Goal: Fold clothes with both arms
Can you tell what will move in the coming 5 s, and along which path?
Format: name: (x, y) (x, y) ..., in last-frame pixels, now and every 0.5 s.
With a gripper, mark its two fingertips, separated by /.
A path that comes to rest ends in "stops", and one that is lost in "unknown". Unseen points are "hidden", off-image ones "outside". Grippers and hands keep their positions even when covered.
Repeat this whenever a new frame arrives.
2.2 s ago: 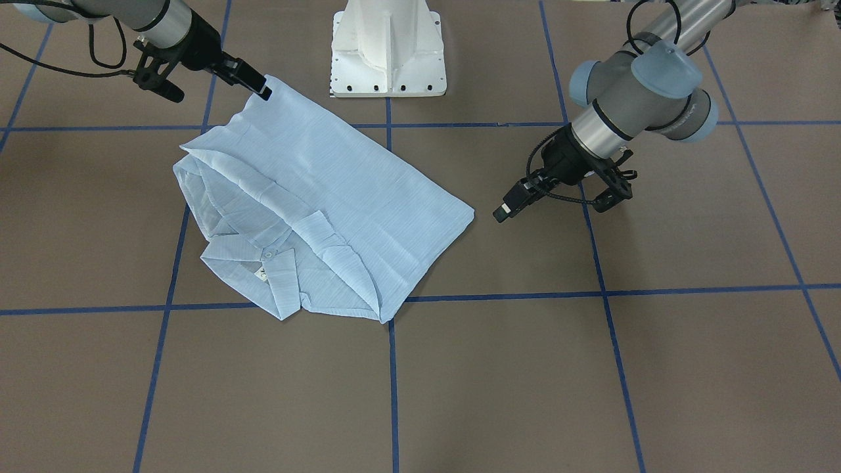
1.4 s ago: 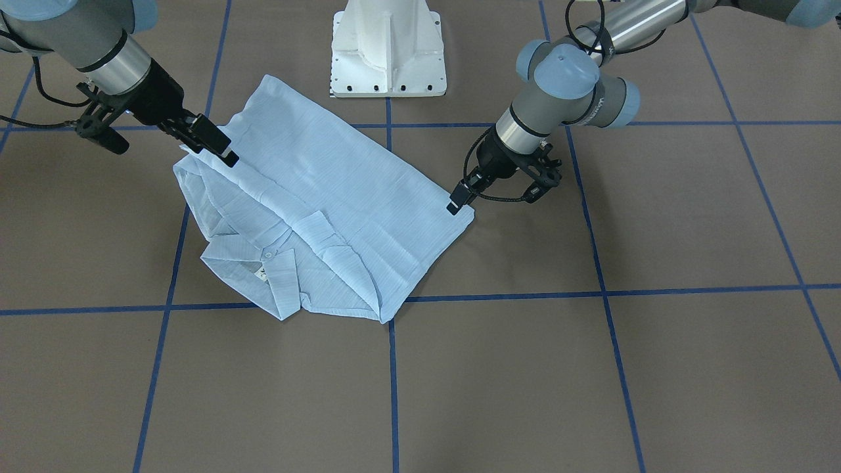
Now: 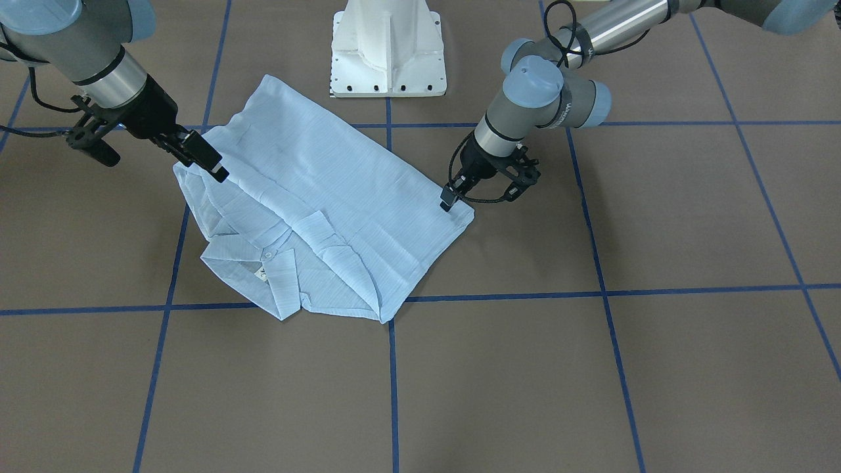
light blue collared shirt: (314, 210) (334, 223) (354, 236) (358, 252) (359, 258) (361, 258) (361, 258) (361, 258) (356, 255) (347, 249) (343, 247)
robot's left gripper: (455, 201)/(443, 210) (457, 217)/(457, 217) (483, 282)/(482, 282) (463, 342)/(462, 343) (475, 333)/(459, 342) (499, 294)/(483, 300) (511, 282)/(495, 288) (511, 277)/(495, 282) (512, 275)/(496, 280) (515, 269)/(499, 275) (518, 264)/(502, 270)
robot's right gripper: (225, 179)/(194, 165) (225, 182)/(195, 168) (225, 187)/(194, 172) (255, 189)/(222, 177) (323, 175)/(287, 171) (353, 152)/(310, 156) (348, 153)/(307, 165) (331, 161)/(292, 173) (305, 169)/(266, 180) (254, 167)/(212, 177) (216, 173)/(171, 181)

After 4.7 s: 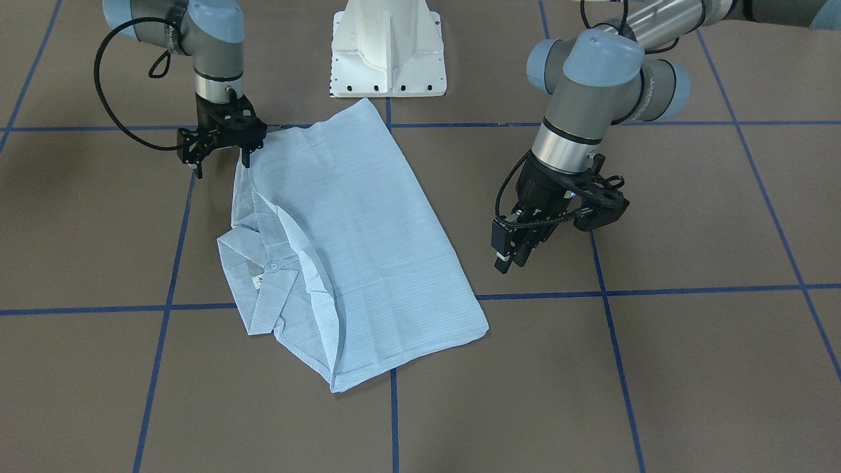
robot's left gripper: (517, 266)/(500, 272) (520, 264)/(503, 270) (520, 259)/(504, 266) (519, 255)/(503, 261) (518, 253)/(501, 259) (517, 252)/(501, 258) (517, 252)/(501, 258) (517, 251)/(500, 256) (517, 249)/(500, 255) (510, 239)/(494, 245) (494, 191)/(479, 197)
robot's right gripper: (244, 168)/(201, 177) (199, 170)/(153, 181) (206, 169)/(160, 181) (237, 168)/(193, 172) (255, 165)/(223, 155) (264, 159)/(238, 145) (263, 159)/(238, 145) (259, 160)/(240, 150) (253, 155)/(251, 154) (266, 142)/(266, 141) (298, 124)/(298, 124)

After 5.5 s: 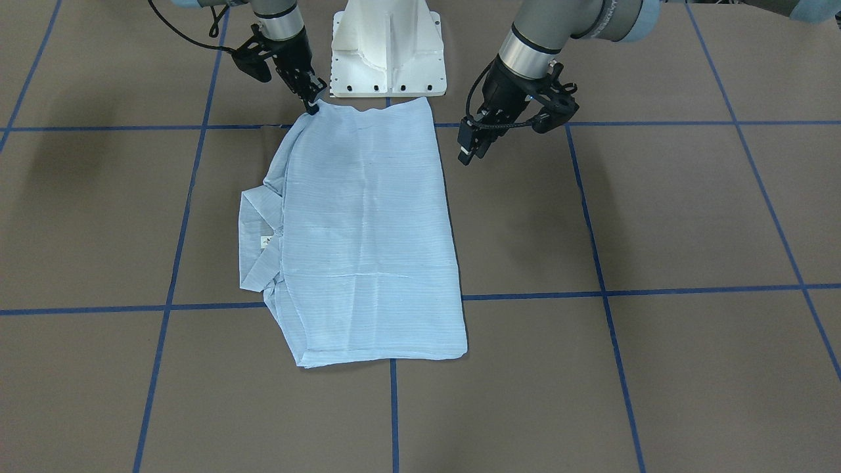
robot's left gripper: (476, 157)/(462, 164) (451, 124)/(437, 131) (440, 105)/(426, 114) (437, 100)/(422, 108) (433, 100)/(418, 108) (431, 101)/(417, 109) (428, 104)/(416, 110) (420, 106)/(420, 106) (416, 101)/(416, 101) (426, 122)/(425, 122) (435, 148)/(435, 148)
robot's right gripper: (314, 114)/(314, 114) (310, 115)/(310, 115) (310, 113)/(310, 113) (310, 113)/(310, 113) (310, 113)/(310, 113) (310, 113)/(310, 113) (310, 112)/(310, 112) (311, 111)/(311, 111) (312, 107)/(312, 107) (303, 117)/(303, 117) (301, 144)/(301, 144)

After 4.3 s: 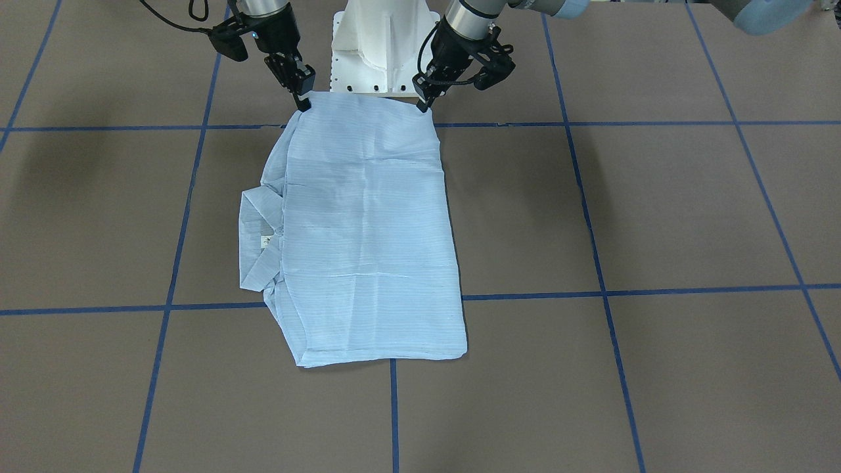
light blue collared shirt: (357, 234) (358, 246) (359, 258) (358, 268) (358, 277) (357, 284) (357, 287) (357, 292) stops
robot's left gripper: (421, 112)/(421, 112) (432, 135)/(431, 135) (437, 174)/(437, 175) (435, 225)/(434, 225) (440, 282)/(440, 283) (442, 317)/(442, 318) (454, 338)/(454, 338) (457, 345)/(456, 346) (484, 352)/(470, 360) (557, 338)/(542, 342) (699, 322)/(680, 319)
robot's right gripper: (306, 112)/(306, 112) (305, 130)/(305, 130) (293, 171)/(293, 171) (294, 239)/(293, 239) (294, 305)/(294, 305) (302, 338)/(301, 338) (299, 356)/(299, 356) (299, 362)/(296, 360) (298, 380)/(269, 359) (239, 361)/(193, 342) (128, 326)/(76, 320)

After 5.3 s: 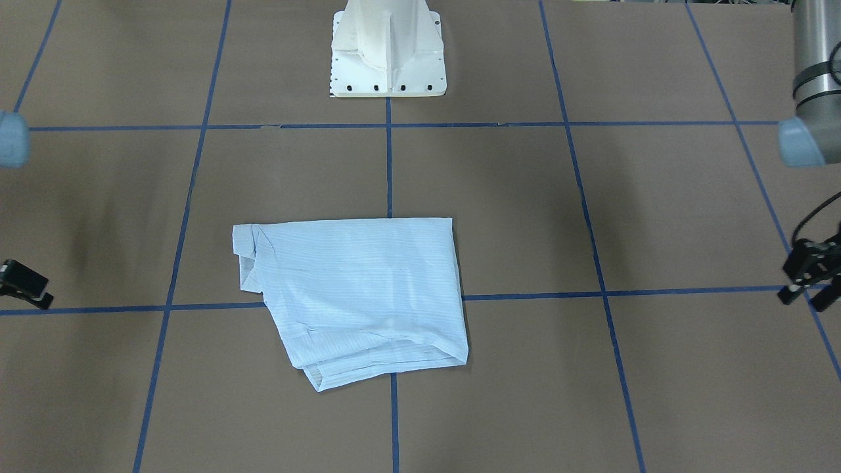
robot's left gripper: (808, 308)/(778, 301) outside outside outside outside outside outside outside outside stops
robot's right gripper: (51, 306)/outside outside outside outside outside outside outside outside outside outside outside

